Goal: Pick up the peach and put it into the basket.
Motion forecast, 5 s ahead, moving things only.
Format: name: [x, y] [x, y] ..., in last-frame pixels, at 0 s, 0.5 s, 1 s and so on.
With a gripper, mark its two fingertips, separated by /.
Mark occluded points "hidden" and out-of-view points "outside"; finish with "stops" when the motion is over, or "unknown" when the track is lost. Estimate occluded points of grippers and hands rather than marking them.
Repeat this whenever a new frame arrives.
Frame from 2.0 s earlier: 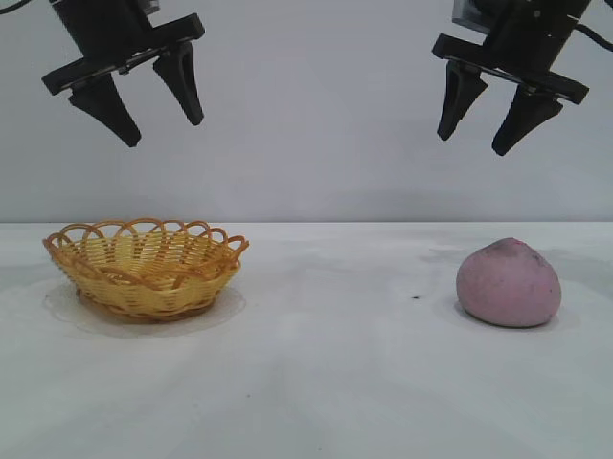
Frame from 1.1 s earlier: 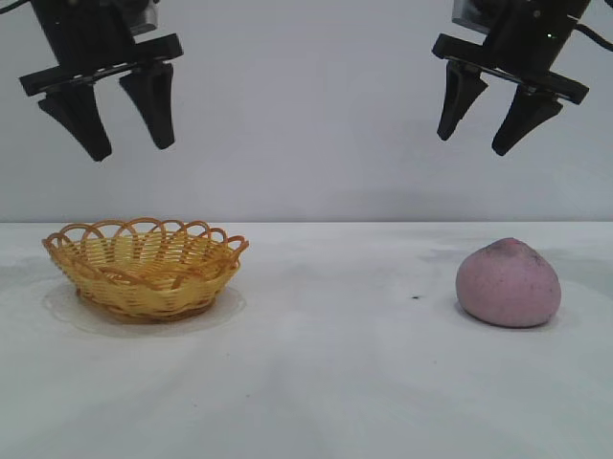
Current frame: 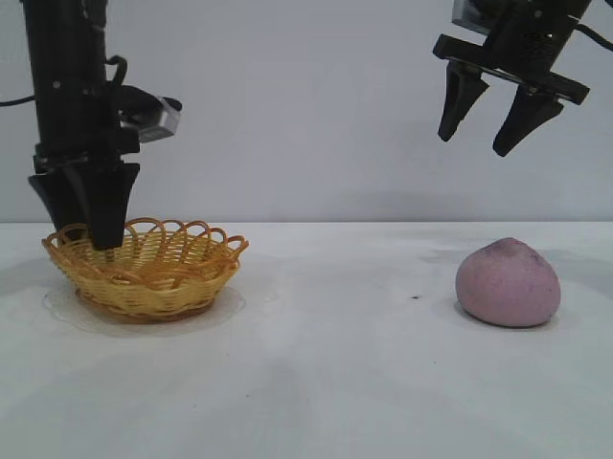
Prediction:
yellow wicker basket: [146, 270] [146, 271] [203, 217] [260, 211] [297, 271] stops
left gripper: [73, 241]/[107, 248] [89, 247]/[105, 253] [123, 183]/[137, 187] [160, 201]/[177, 194] [180, 267]/[198, 258] [143, 235]/[182, 225] [106, 203]/[166, 193] [40, 189]/[98, 196] outside outside outside
right gripper: [444, 139]/[500, 154] [447, 141]/[503, 155] [447, 142]/[503, 156] [447, 142]/[503, 156] [447, 143]/[504, 157] [448, 143]/[504, 158] [448, 143]/[505, 159] [448, 143]/[505, 159] [448, 143]/[505, 159] [447, 143]/[504, 159] [450, 147]/[509, 165]

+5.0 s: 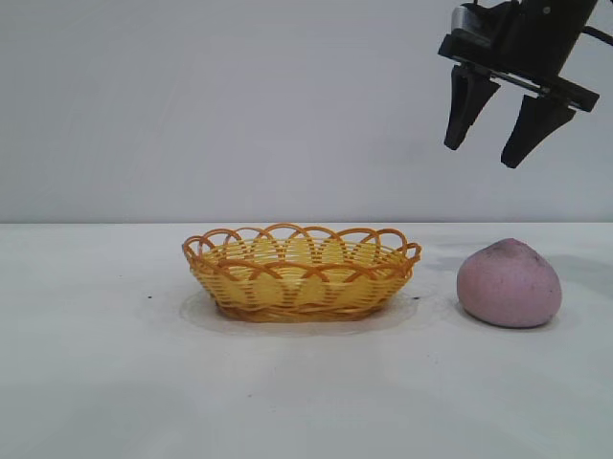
pink peach: [509, 286] [509, 286] [509, 286] [509, 286] [509, 286] [509, 286] [509, 286] [508, 284] [485, 237] [392, 118] [308, 201]
right gripper: [450, 147]/[509, 165] [450, 147]/[508, 166] [449, 146]/[507, 164] [448, 141]/[505, 160] [458, 110]/[518, 134] [467, 141]/[525, 162] [470, 200]/[519, 210] [512, 254]/[553, 257] [502, 222]/[523, 217] [405, 98]/[425, 94] [317, 171]/[339, 171]

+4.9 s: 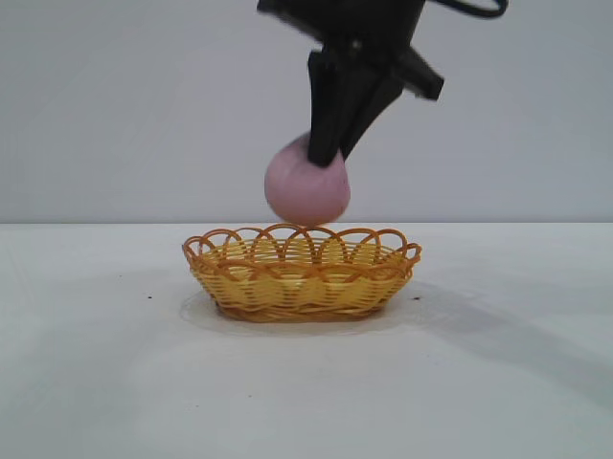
pink peach: [306, 181] [313, 264] [317, 261] stops
right gripper: [319, 164]/[338, 161] [310, 196]/[341, 202] [303, 174]/[352, 186] [450, 140]/[496, 154] outside outside outside outside outside outside outside

